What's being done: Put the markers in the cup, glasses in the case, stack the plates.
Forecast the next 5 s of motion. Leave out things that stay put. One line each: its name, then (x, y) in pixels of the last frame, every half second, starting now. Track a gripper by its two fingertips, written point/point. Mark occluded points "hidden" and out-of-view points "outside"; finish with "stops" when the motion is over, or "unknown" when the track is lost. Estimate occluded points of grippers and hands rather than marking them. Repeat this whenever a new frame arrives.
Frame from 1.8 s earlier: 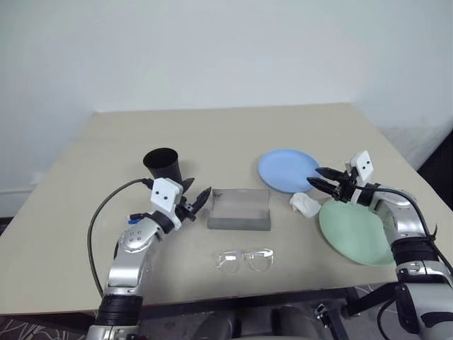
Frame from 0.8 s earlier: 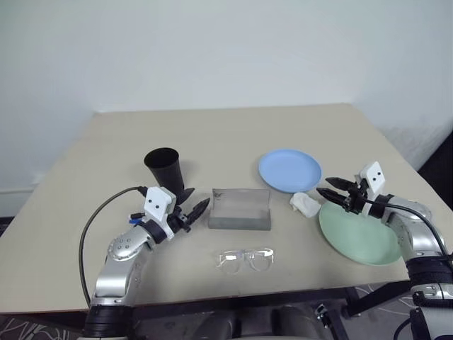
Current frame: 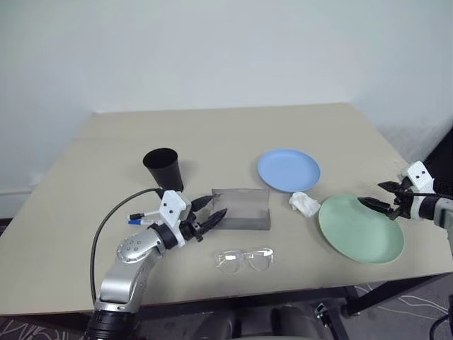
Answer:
green plate: (362, 229) (362, 229) (362, 229) (357, 228) (337, 204) (313, 175) (295, 160) (286, 166) (280, 168) stops
crumpled white tissue: (305, 205) (305, 205) (305, 205) (301, 204) (299, 204) (297, 203) (296, 203) (296, 203) (295, 202) (294, 202) (293, 194)
grey glasses case: (240, 210) (240, 210) (240, 210) (238, 210) (235, 210) (233, 211) stops
blue-capped marker: (154, 222) (154, 222) (154, 222) (153, 224) (150, 226) (146, 227) stops
black-capped marker: (151, 214) (151, 214) (151, 214) (149, 215) (145, 217) (142, 218) stops
right gripper: (377, 184)/(357, 198) (381, 202)/(362, 211) (383, 207)/(366, 213) (375, 207)/(368, 210) (356, 184)/(352, 186) (336, 155)/(333, 157) (320, 141)/(317, 143) (315, 141)/(311, 144) (316, 158)/(308, 166) (307, 180)/(299, 193) (296, 182)/(290, 193)

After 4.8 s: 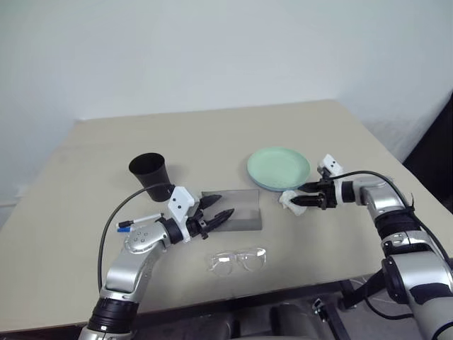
crumpled white tissue: (294, 202) (292, 182) (290, 162) (289, 163) (289, 167) (290, 171) stops
clear glasses: (237, 262) (237, 262) (237, 262) (237, 262) (237, 262) (237, 262) (238, 262) (239, 261) (236, 246) (234, 222) (232, 198)
left gripper: (222, 195)/(234, 209) (221, 195)/(234, 209) (221, 195)/(234, 209) (225, 206)/(234, 222) (231, 218)/(235, 237) (237, 231)/(236, 253) (240, 241)/(239, 256) (244, 249)/(242, 258) (242, 237)/(241, 243) (239, 214)/(238, 219) (235, 191)/(234, 195)
right gripper: (297, 188)/(290, 200) (295, 173)/(290, 181) (293, 157)/(290, 161) (288, 165)/(285, 172) (285, 178)/(281, 191) (281, 191)/(278, 210) (281, 193)/(277, 211) (283, 194)/(277, 211) (286, 190)/(279, 206) (289, 184)/(281, 199) (293, 177)/(284, 193)

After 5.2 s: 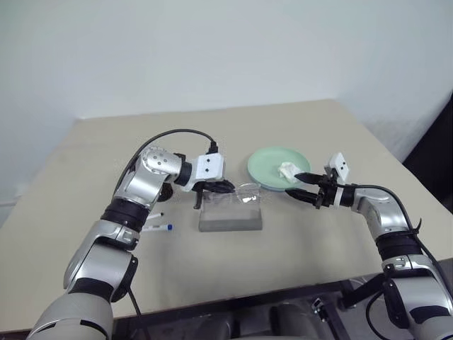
clear glasses: (232, 195) (232, 208) (231, 217) (231, 217) (231, 217) hidden hidden hidden hidden hidden hidden
grey glasses case: (231, 211) (231, 211) (231, 211) (231, 211) (231, 211) (230, 220) stops
blue-capped marker: (144, 228) (144, 228) (144, 228) (144, 228) (144, 228) (144, 228) (144, 228) (144, 228) (143, 231) (144, 230) (158, 222)
left gripper: (235, 188)/(234, 191) (235, 199)/(234, 203) (235, 209)/(234, 212) (233, 194)/(231, 198) (230, 180)/(229, 183) (226, 205)/(225, 209) (199, 213)/(198, 217) (163, 217)/(160, 231) (166, 219)/(162, 234) (168, 223)/(166, 234) (180, 216)/(179, 223)
right gripper: (294, 176)/(285, 191) (293, 175)/(284, 190) (293, 175)/(283, 189) (291, 173)/(282, 188) (290, 171)/(280, 186) (289, 167)/(280, 185) (285, 170)/(276, 188) (282, 175)/(274, 192) stops

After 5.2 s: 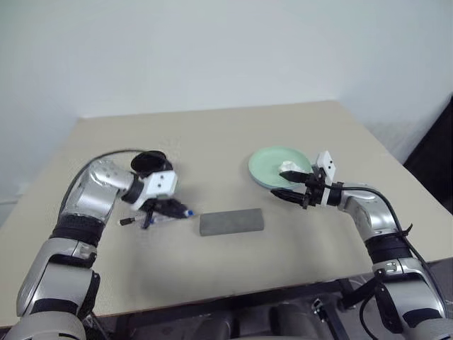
blue-capped marker: (167, 217) (173, 145) (139, 124) (144, 140) (154, 172) (157, 176) stops
black-capped marker: (140, 219) (140, 219) (140, 219) (140, 219) (140, 219) (140, 219) (140, 219) (140, 219) (140, 219) (140, 219) (157, 211)
left gripper: (189, 210)/(188, 217) (183, 125)/(186, 132) (139, 99)/(144, 103) (143, 118)/(148, 120) (147, 127)/(163, 132) (143, 126)/(164, 140) (134, 151)/(147, 174) (126, 195)/(132, 217) (133, 204)/(138, 225) (141, 213)/(144, 234) (157, 206)/(160, 219)
right gripper: (279, 174)/(270, 191) (278, 173)/(270, 190) (276, 170)/(268, 187) (274, 169)/(266, 186) stops

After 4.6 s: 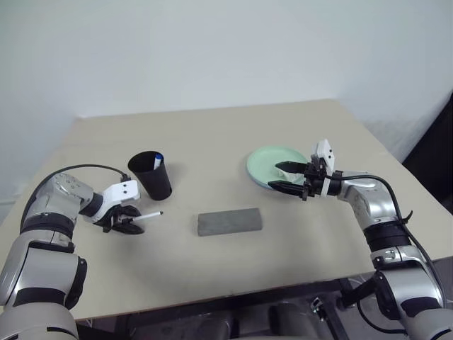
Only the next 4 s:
black-capped marker: (140, 219) (161, 209) (173, 183) (152, 110) hidden hidden hidden hidden hidden
left gripper: (141, 215)/(144, 232) (161, 204)/(164, 215) (172, 179)/(176, 184) (149, 110)/(156, 114) (145, 121)/(157, 125) (141, 131)/(157, 136) (141, 128)/(159, 134) (163, 137)/(180, 146) (188, 178)/(201, 188)
right gripper: (275, 166)/(268, 183) (274, 165)/(267, 183) (274, 165)/(267, 183) (273, 166)/(266, 184) (273, 165)/(266, 184) (273, 165)/(266, 183) (272, 164)/(265, 183) (275, 171)/(268, 189) (282, 182)/(275, 199)

